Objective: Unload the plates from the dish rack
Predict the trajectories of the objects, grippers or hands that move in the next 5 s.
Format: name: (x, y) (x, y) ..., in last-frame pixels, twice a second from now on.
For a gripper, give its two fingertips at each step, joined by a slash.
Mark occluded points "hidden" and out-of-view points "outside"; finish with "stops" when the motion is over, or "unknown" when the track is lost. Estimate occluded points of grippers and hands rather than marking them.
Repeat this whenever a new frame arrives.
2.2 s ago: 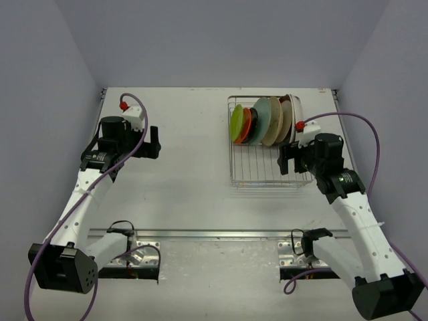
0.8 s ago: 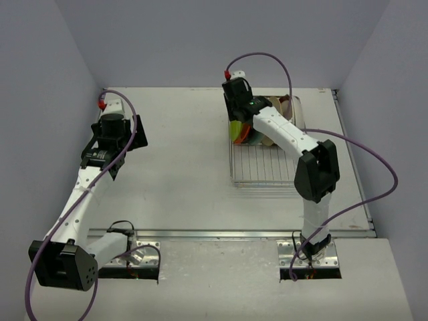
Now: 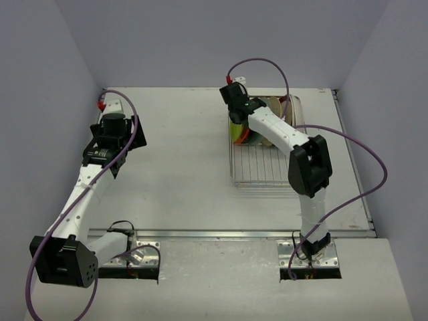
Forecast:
lime green plate: (237, 122) (236, 108) (221, 111) (200, 139) (191, 138) (182, 133) (187, 119) (195, 120) stops
robot's left gripper: (112, 142)/(137, 137) (112, 142)/(138, 137) (151, 123)/(170, 131) (175, 135)/(183, 138) (183, 141)/(183, 141) (169, 135)/(169, 135) (174, 117)/(174, 117) (187, 120)/(187, 120) (186, 121)/(189, 120) (181, 120)/(188, 118) (149, 91)/(161, 91)
robot's right gripper: (244, 116)/(244, 116) (250, 92)/(250, 92) (233, 104)/(233, 104) (211, 128)/(211, 128) (209, 132)/(209, 132) (208, 128)/(224, 121) (244, 121)/(263, 120) (252, 126)/(273, 124) (253, 129)/(274, 128) (258, 127)/(279, 127) (246, 114)/(254, 113)

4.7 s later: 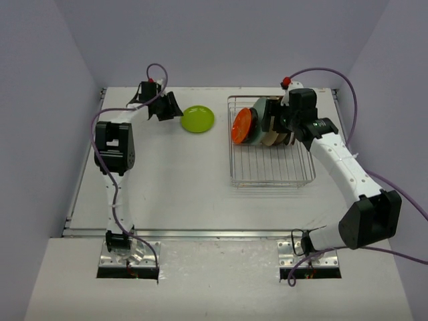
orange plate: (241, 126) (241, 126) (241, 126) (242, 125) (240, 107) (223, 109) (202, 125) (198, 118) (196, 114) (196, 118) (196, 118)
robot's left gripper: (176, 116)/(183, 114) (142, 95)/(155, 95) (140, 114)/(154, 114) (138, 115)/(156, 114) (134, 114)/(158, 112) (162, 109)/(176, 113) (185, 122)/(189, 124) (187, 124)/(187, 124) (186, 110)/(186, 110) (187, 119)/(189, 118) (177, 116)/(187, 112)
robot's right gripper: (260, 124)/(279, 124) (247, 116)/(255, 115) (247, 122)/(253, 122) (250, 124)/(250, 124) (257, 110)/(257, 110) (235, 102)/(235, 102) (217, 122)/(217, 122) (215, 120)/(234, 118) (239, 115)/(259, 117) (240, 117)/(259, 120) (243, 116)/(262, 119)

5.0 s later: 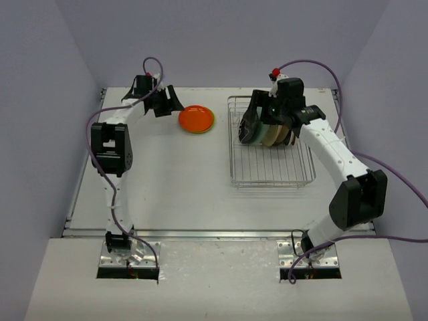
black plate: (248, 126) (248, 126) (248, 126) (248, 126) (251, 121) (239, 100) (216, 106) (202, 114) (188, 110) (189, 111) (193, 116)
robot's left gripper: (174, 112)/(184, 109) (167, 106)/(182, 108) (161, 111)/(177, 114) (160, 112)/(176, 115) (159, 112)/(180, 115) (169, 109)/(189, 114) (191, 109)/(201, 114) (191, 112)/(191, 112) (177, 113)/(177, 113) (181, 112)/(181, 112) (183, 116)/(191, 112)
robot's right gripper: (245, 116)/(264, 118) (244, 122)/(257, 122) (251, 115)/(261, 115) (254, 120)/(257, 120) (258, 117)/(258, 117) (259, 86)/(259, 86) (227, 100)/(227, 100) (219, 110)/(228, 107) (234, 107)/(255, 104) (243, 107)/(265, 105) (246, 110)/(267, 108)

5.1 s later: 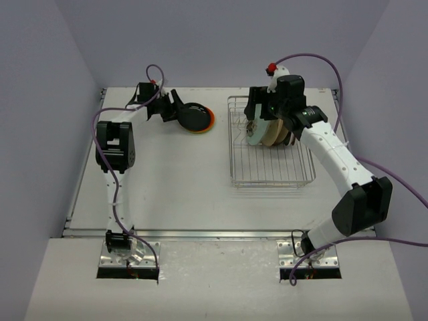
pale teal plate with flower: (259, 122) (259, 122) (259, 122) (257, 120) (256, 117) (242, 114) (225, 111) (211, 126) (212, 125) (212, 129) (160, 120)
robot's left gripper: (182, 116)/(191, 112) (173, 101)/(189, 104) (160, 109)/(178, 112) (158, 105)/(177, 108) (157, 108)/(179, 110) (160, 103)/(183, 105) (183, 99)/(194, 102) (190, 112)/(197, 114) (195, 124)/(198, 125) (195, 128)/(196, 128) (144, 120)/(144, 120)
robot's right gripper: (246, 110)/(268, 108) (262, 109)/(280, 107) (266, 110)/(275, 109) (266, 118)/(268, 118) (262, 115)/(263, 115) (266, 96)/(268, 96) (238, 107)/(240, 107) (222, 122)/(223, 121) (224, 120)/(226, 120) (218, 118)/(230, 116) (220, 113)/(236, 111)

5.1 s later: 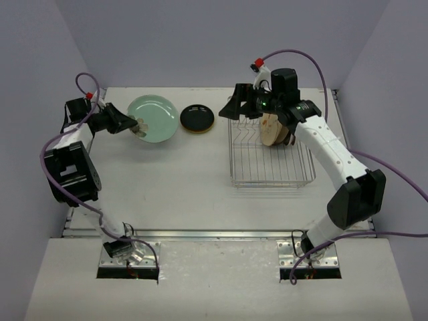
pale teal plate with flower: (152, 118) (149, 130) stops
beige plate with bird: (272, 121) (272, 121) (272, 121) (272, 121) (272, 121) (272, 121) (271, 121) (271, 118) (268, 110) (237, 117) (217, 122)
robot's left gripper: (138, 122)/(138, 122) (134, 133)/(135, 133) (130, 136)/(134, 133) (116, 137)/(126, 131) (103, 87)/(122, 87) (128, 97)/(148, 101) (126, 96)/(148, 101) (125, 96)/(151, 101) (128, 93)/(154, 98) (174, 103)/(188, 110) (191, 121)/(195, 124)
robot's right gripper: (220, 113)/(236, 112) (220, 116)/(236, 114) (221, 117)/(237, 115) (226, 118)/(244, 116) (256, 111)/(275, 109) (275, 114)/(287, 114) (278, 120)/(282, 120) (279, 118)/(281, 118) (279, 102)/(281, 102) (252, 107)/(254, 107) (228, 119)/(230, 119)

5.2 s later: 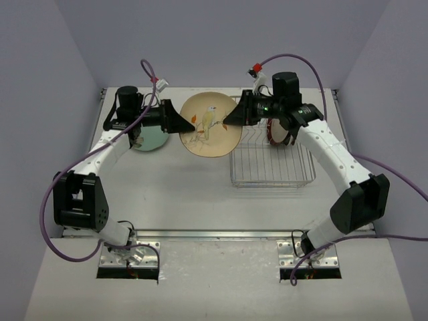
beige plate with bird: (211, 124) (183, 119) (137, 109) (146, 125) (144, 128) (139, 133) stops
robot's left gripper: (193, 126)/(195, 128) (191, 129)/(191, 129) (130, 117)/(131, 116) (138, 133)/(138, 132) (134, 139)/(138, 135) (111, 136)/(126, 130) (121, 119)/(141, 122) (127, 107)/(150, 111) stops
robot's right gripper: (225, 120)/(226, 120) (216, 118)/(226, 118) (228, 114)/(242, 115) (230, 118)/(245, 119) (231, 120)/(246, 121) (236, 117)/(254, 118) (266, 110)/(280, 111) (277, 136)/(280, 136) (277, 151)/(285, 152) (272, 142)/(283, 144) (276, 136)/(287, 139)

